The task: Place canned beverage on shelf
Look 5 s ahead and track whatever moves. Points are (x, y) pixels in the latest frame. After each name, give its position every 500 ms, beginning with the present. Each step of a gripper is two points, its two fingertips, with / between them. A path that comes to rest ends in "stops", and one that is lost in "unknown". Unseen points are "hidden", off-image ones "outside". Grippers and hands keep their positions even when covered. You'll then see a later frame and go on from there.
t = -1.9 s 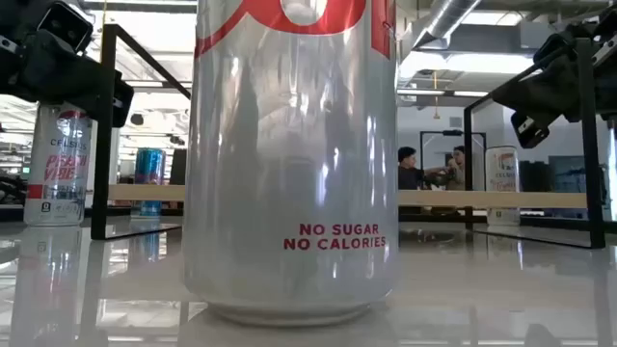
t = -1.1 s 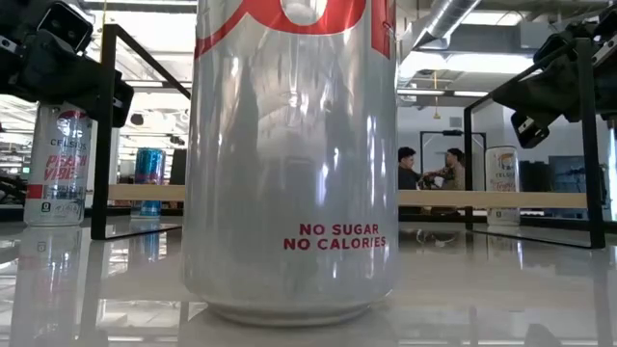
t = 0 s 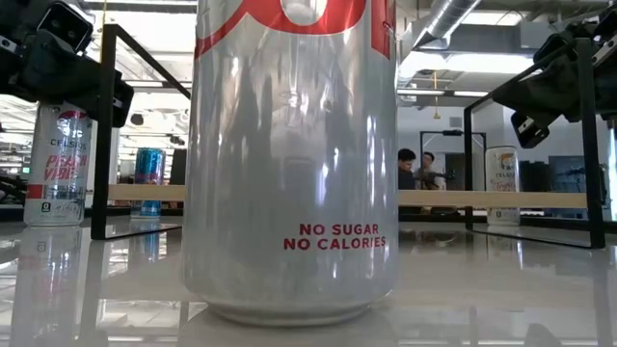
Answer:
robot's left gripper: (115, 72)/(115, 72) (115, 72)/(115, 72) (114, 72)/(114, 72) (115, 72)/(115, 72) (114, 72)/(114, 72) (115, 72)/(115, 72) (114, 72)/(114, 72) (150, 44)/(150, 44) stops
robot's right gripper: (493, 99)/(492, 100) (493, 99)/(492, 100) (493, 99)/(492, 100) (493, 99)/(492, 100) (493, 99)/(492, 100) (493, 99)/(492, 100) (493, 99)/(492, 100) (493, 99)/(492, 100) (501, 83)/(500, 84) (495, 113)/(495, 113) (490, 149)/(490, 149)

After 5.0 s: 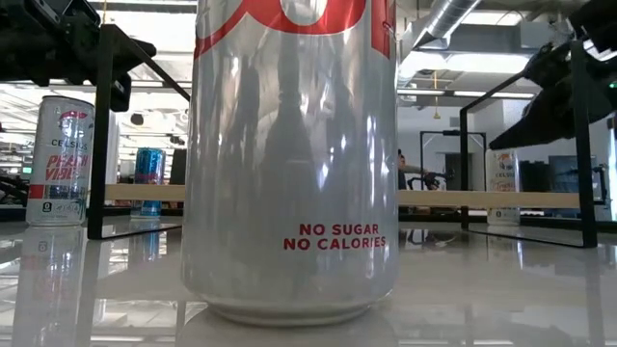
robot's left gripper: (152, 48)/(152, 48) (158, 55)/(158, 55) (158, 56)/(158, 56) (156, 37)/(156, 37) (196, 31)/(197, 23) (210, 46)/(215, 35) (167, 101)/(185, 100) (267, 109)/(278, 94) (314, 123)/(323, 115) (316, 133)/(326, 131) (315, 149)/(326, 150)
robot's right gripper: (490, 149)/(490, 149) (483, 151)/(483, 151) (484, 84)/(485, 84) (456, 39)/(458, 40) (437, 38)/(442, 42) (444, 38)/(448, 51) (453, 10)/(448, 32) (451, 14)/(447, 36) stops

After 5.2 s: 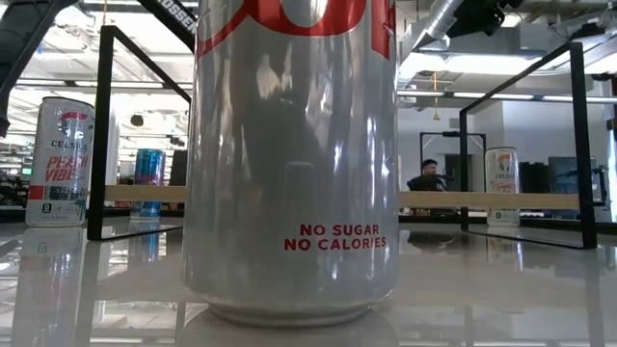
robot's left gripper: (315, 148)/(326, 150) (315, 151)/(322, 152) (339, 100)/(343, 93) (294, 21)/(293, 6) (251, 73)/(252, 63) (254, 89)/(258, 82) (251, 91)/(253, 86) (248, 94)/(250, 86) (249, 90)/(251, 81) (265, 25)/(265, 5) (220, 1)/outside
robot's right gripper: (454, 18)/(448, 37) (454, 18)/(448, 36) (454, 18)/(448, 37) (449, 17)/(444, 36) (424, 34)/(421, 51) (418, 40)/(415, 56) (419, 41)/(416, 57) (419, 41)/(416, 57) (419, 41)/(416, 57) (431, 90)/(442, 93) (470, 122)/(490, 122)

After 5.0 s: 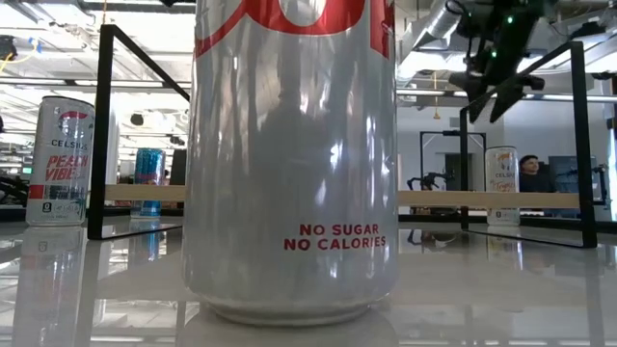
white and yellow Celsius can: (502, 185) (502, 185) (502, 185) (502, 185) (502, 185) (502, 185) (501, 185) (497, 186) (466, 148) hidden hidden
robot's left gripper: (220, 1)/outside outside outside outside outside outside outside outside stops
robot's right gripper: (470, 122)/(490, 122) (442, 108)/(460, 112) (471, 88)/(492, 89) (481, 109)/(507, 107) (484, 129)/(521, 123) (492, 155)/(533, 148) (475, 159)/(515, 157) (480, 159)/(514, 156) (460, 132)/(485, 131) (390, 33)/(411, 41) outside

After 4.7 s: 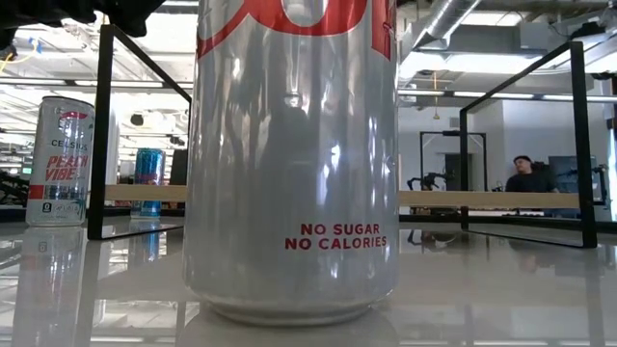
robot's right gripper: (347, 8)/(369, 19) outside outside/(262, 22) (224, 16)/(257, 38) (220, 16)/(257, 41) (207, 38)/(248, 64) (216, 40)/(255, 64) (221, 37)/(261, 65) (248, 27)/(263, 46) (235, 32)/(246, 49) (230, 32)/(240, 53)

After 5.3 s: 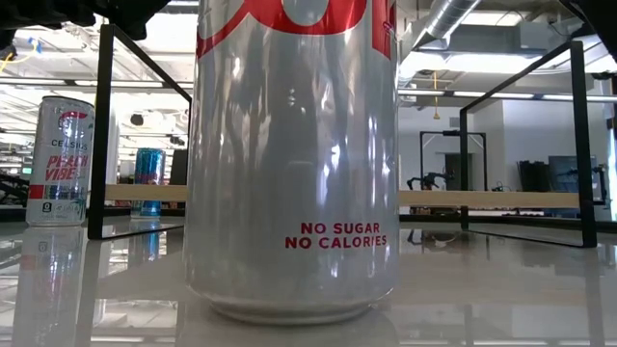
white and yellow Celsius can: hidden hidden (229, 104) (222, 104) (223, 105) (220, 103) (217, 101) stops
robot's left gripper: outside outside outside outside outside outside outside outside (176, 7)/outside (149, 17)/outside (130, 34)/(144, 20)
robot's right gripper: (230, 32)/(239, 52) (227, 30)/(239, 51) (219, 24)/(243, 51) (216, 17)/(249, 43) (215, 30)/(250, 54) (210, 24)/(248, 51) (204, 15)/(243, 44) outside/(254, 9) outside (427, 44)/(439, 50) (451, 68)/(455, 76)

